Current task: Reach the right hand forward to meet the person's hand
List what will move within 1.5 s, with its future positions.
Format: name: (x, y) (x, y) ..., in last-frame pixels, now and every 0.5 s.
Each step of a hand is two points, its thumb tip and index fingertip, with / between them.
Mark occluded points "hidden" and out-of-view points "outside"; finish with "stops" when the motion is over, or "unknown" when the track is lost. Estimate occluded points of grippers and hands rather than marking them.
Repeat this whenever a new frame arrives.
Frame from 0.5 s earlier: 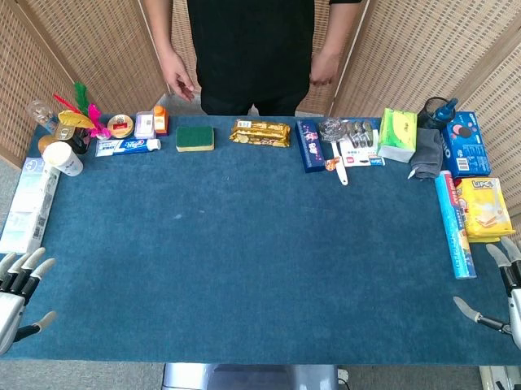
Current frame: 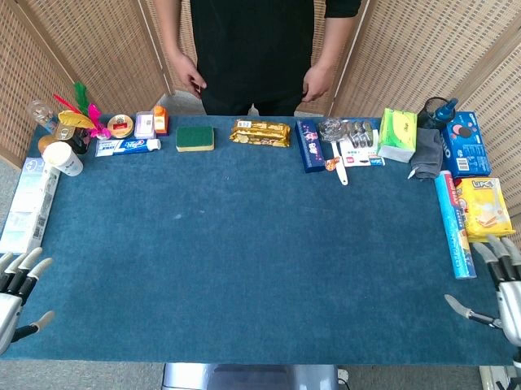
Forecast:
left robot hand: (53, 313)/(52, 259) (50, 310)/(47, 257) (46, 307)/(41, 253) (46, 304)/(41, 250)
right robot hand: (445, 296)/(474, 244) (396, 266)/(409, 210) (349, 238)/(363, 192) (317, 214)/(333, 173)
human hand (person's right) on the left: (205, 86)/(200, 97) (167, 136)/(172, 182) (334, 176)/(322, 219) (378, 201)/(366, 222)
human hand (person's left) on the right: (304, 92)/(304, 101) (312, 85)/(314, 90) (319, 59)/(320, 66) (325, 50)/(325, 56)

